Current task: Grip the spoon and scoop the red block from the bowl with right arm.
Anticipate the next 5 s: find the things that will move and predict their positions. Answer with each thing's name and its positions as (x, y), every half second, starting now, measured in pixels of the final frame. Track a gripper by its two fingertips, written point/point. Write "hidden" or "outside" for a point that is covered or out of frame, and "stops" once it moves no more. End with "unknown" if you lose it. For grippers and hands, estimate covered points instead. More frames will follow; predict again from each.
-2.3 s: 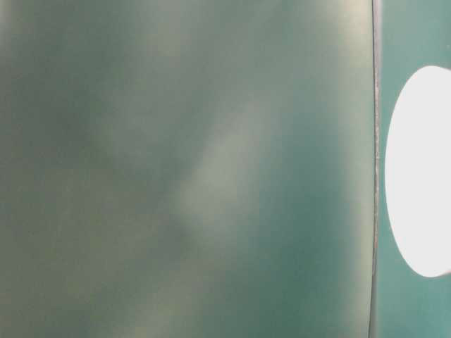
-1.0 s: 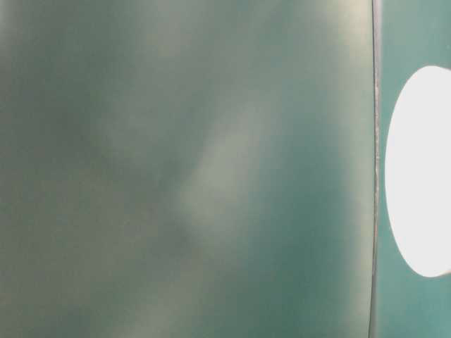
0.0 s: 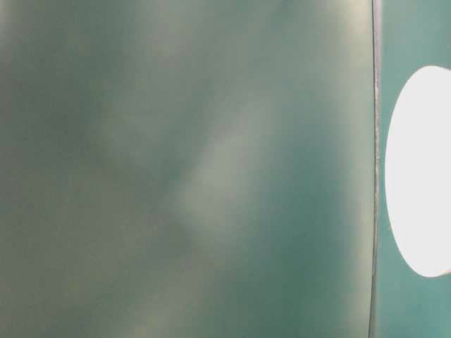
red plastic spoon: hidden (437, 7) (364, 17) (337, 44) (369, 67) (414, 89) (421, 83) (427, 87) (429, 113) (423, 146) (415, 168)
black robot gripper: outside outside outside (294, 11)/(298, 6) (331, 37)/(334, 33) (377, 71)/(380, 67) (386, 67)/(389, 62) (393, 73)/(396, 68) (394, 100)/(397, 95) (389, 131)/(391, 126) (381, 150)/(384, 145)

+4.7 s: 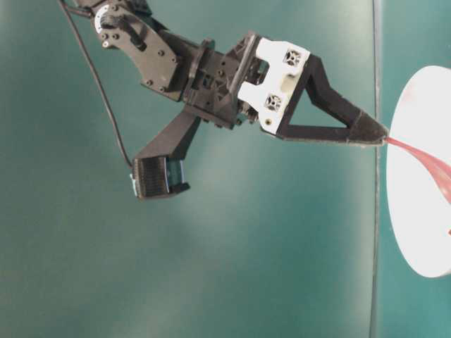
red plastic spoon: (419, 156) (412, 177) (411, 177) (405, 166) (377, 150) (403, 127) (369, 137) (337, 138) (305, 134) (286, 132) (286, 132)
small orange-red block: (450, 233) (446, 246) (445, 240) (437, 231) (393, 210) (413, 185) (372, 194) (337, 196) (305, 192) (287, 190) (288, 190)
black robot gripper: (385, 140)/(388, 135) (378, 156)/(381, 151) (376, 156)/(379, 152) (369, 145)/(373, 141) (346, 123)/(350, 119) (375, 94)/(380, 90) (345, 102)/(350, 98) (313, 102)/(318, 99) (280, 96)/(285, 92) (259, 92)/(265, 89) (259, 92)/(265, 89)

